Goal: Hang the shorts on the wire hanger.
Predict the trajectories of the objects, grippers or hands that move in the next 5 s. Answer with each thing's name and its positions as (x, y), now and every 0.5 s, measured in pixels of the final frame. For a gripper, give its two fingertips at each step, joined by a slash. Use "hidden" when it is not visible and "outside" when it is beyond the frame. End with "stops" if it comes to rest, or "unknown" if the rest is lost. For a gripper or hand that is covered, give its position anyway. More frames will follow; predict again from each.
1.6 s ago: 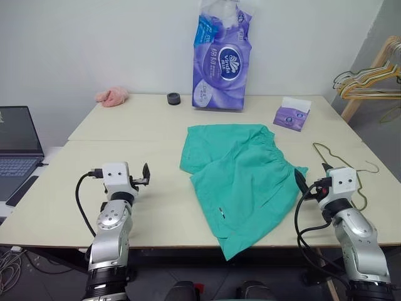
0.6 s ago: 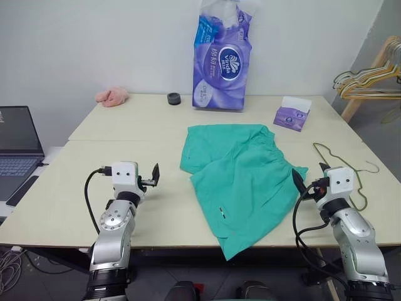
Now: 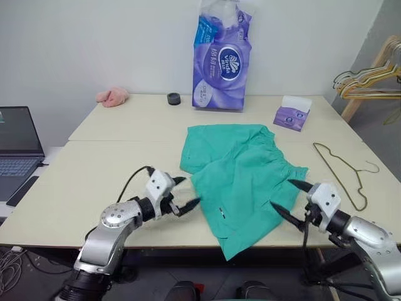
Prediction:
green shorts: (241, 180) (238, 180) (234, 179) (228, 174) (223, 173) (220, 177) (222, 194) (228, 215) (230, 215) (232, 210) (228, 210)
green wire hanger: (347, 172) (343, 171) (338, 169) (332, 165) (333, 165) (335, 165) (335, 164) (335, 164) (336, 164) (337, 164) (332, 162)
left gripper: (186, 178)/(201, 199) (204, 200)/(212, 222) (217, 216)/(219, 237) (209, 214)/(209, 218) (197, 210)/(197, 214) (186, 219)/(186, 223) (176, 241)/(176, 245) (180, 261)/(177, 271) (194, 228)/(193, 248) (208, 172)/(214, 197) (222, 161)/(227, 188)
right gripper: (288, 180)/(270, 201) (285, 189)/(269, 213) (287, 193)/(273, 219) (309, 175)/(296, 199) (285, 164)/(283, 180) (277, 176)/(278, 182) (288, 207)/(289, 210) (298, 235)/(299, 247) (301, 204)/(296, 230) (317, 162)/(307, 182) (332, 175)/(329, 184)

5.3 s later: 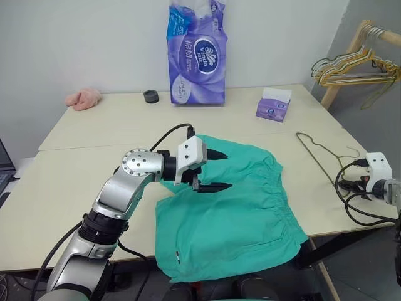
green wire hanger: (330, 161) (333, 159) (294, 165) (254, 163) (234, 151) (229, 148) (228, 153) (226, 157) (233, 167) (239, 178) (241, 179)
left gripper: (228, 157)/(233, 186) (229, 158)/(235, 185) (205, 139)/(213, 161) (189, 140)/(198, 160) (190, 164)/(195, 184) (193, 172)/(196, 190) (192, 178)/(195, 190) (192, 184)/(193, 190) (195, 190)/(196, 193) (198, 194)/(198, 197) (200, 193)/(200, 196)
right gripper: (337, 181)/(337, 185) (342, 182)/(342, 186) (321, 173)/(321, 177) (294, 158)/(294, 161) (275, 144)/(275, 147) (273, 141)/(273, 146) (281, 146)/(279, 160) (288, 152)/(286, 174) (285, 168)/(282, 191) (284, 181)/(283, 203) (278, 189)/(277, 205)

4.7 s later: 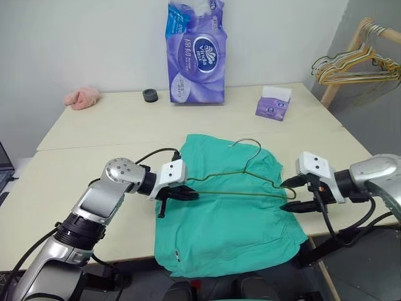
green wire hanger: (241, 180) (242, 179) (245, 173) (285, 169) (331, 187) (331, 199) (331, 200) (331, 204) (321, 201) (296, 187) (295, 157)
left gripper: (199, 194)/(199, 198) (200, 193)/(201, 196) (202, 181)/(203, 186) (201, 153)/(207, 166) (203, 163)/(208, 176) (211, 169)/(215, 183) (210, 172)/(213, 186) (209, 172)/(212, 186) (209, 171)/(212, 185) (205, 167)/(209, 181) (203, 155)/(209, 167)
right gripper: (280, 185)/(279, 208) (276, 192)/(276, 204) (274, 196)/(274, 199) (302, 204)/(301, 206) (336, 232)/(336, 235) (333, 249)/(333, 252) (333, 248)/(333, 251) (334, 251)/(334, 254) (330, 247)/(330, 250) (306, 233)/(306, 235) (303, 199)/(303, 202)

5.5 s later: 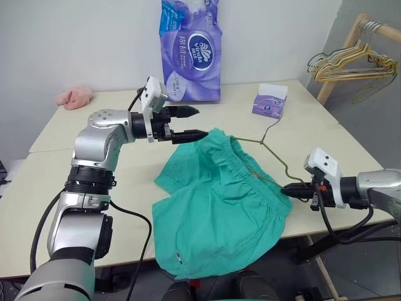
green shorts: (219, 208) (213, 210) (213, 211) (214, 212) (214, 211) (212, 211) (213, 211) (221, 210) (227, 210) (231, 207) (234, 207)
green wire hanger: (259, 154) (239, 163) (229, 169) (227, 169) (228, 170) (224, 167) (224, 166) (222, 170) (220, 176) (222, 175) (228, 175)
left gripper: (200, 112)/(209, 134) (204, 147)/(200, 174) (203, 159)/(203, 182) (206, 180)/(206, 182) (207, 181)/(207, 183) (204, 177)/(204, 180) (205, 177)/(205, 179) (199, 180)/(199, 182) (195, 185)/(195, 187) (202, 184)/(202, 186) (209, 184)/(209, 185)
right gripper: (281, 189)/(281, 191) (270, 187)/(269, 190) (268, 186)/(268, 189) (264, 181)/(264, 187) (311, 181)/(305, 204) (285, 209)/(272, 223) (269, 216)/(268, 218) (283, 202)/(283, 204) (286, 190)/(285, 193) (279, 176)/(276, 181) (277, 172)/(270, 183)

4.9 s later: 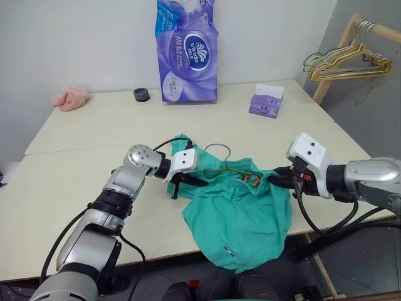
green shorts: (233, 206) (238, 208) (237, 208) (237, 207) (237, 206) (243, 205) (254, 206) (266, 194) (318, 159) (360, 163) (369, 173)
green wire hanger: (227, 175) (231, 177) (232, 178) (233, 177) (237, 171) (246, 166) (258, 165) (294, 142) (382, 112) hidden hidden
left gripper: (209, 183)/(209, 185) (212, 186)/(212, 187) (212, 187)/(212, 189) (214, 186)/(214, 188) (206, 161)/(210, 178) (194, 149)/(201, 171) (192, 146)/(200, 167) (195, 117)/(206, 139) (273, 134)/(280, 164) (312, 119)/(318, 158) (327, 117)/(331, 160)
right gripper: (273, 170)/(266, 179) (290, 178)/(283, 199) (280, 176)/(274, 198) (273, 189)/(271, 193) (274, 187)/(273, 191) (282, 187)/(281, 191) (295, 190)/(294, 193) (310, 183)/(310, 186) (362, 162)/(362, 165) outside outside

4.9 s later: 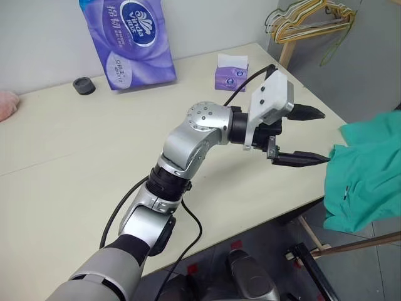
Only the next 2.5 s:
green shorts: (370, 172) (369, 179) (368, 182) (368, 183) (368, 185) (368, 191)
left gripper: (326, 117)/(331, 160) (330, 118)/(334, 163) (333, 118)/(335, 164) (331, 119)/(334, 164) (325, 118)/(328, 161) (266, 111)/(280, 140)

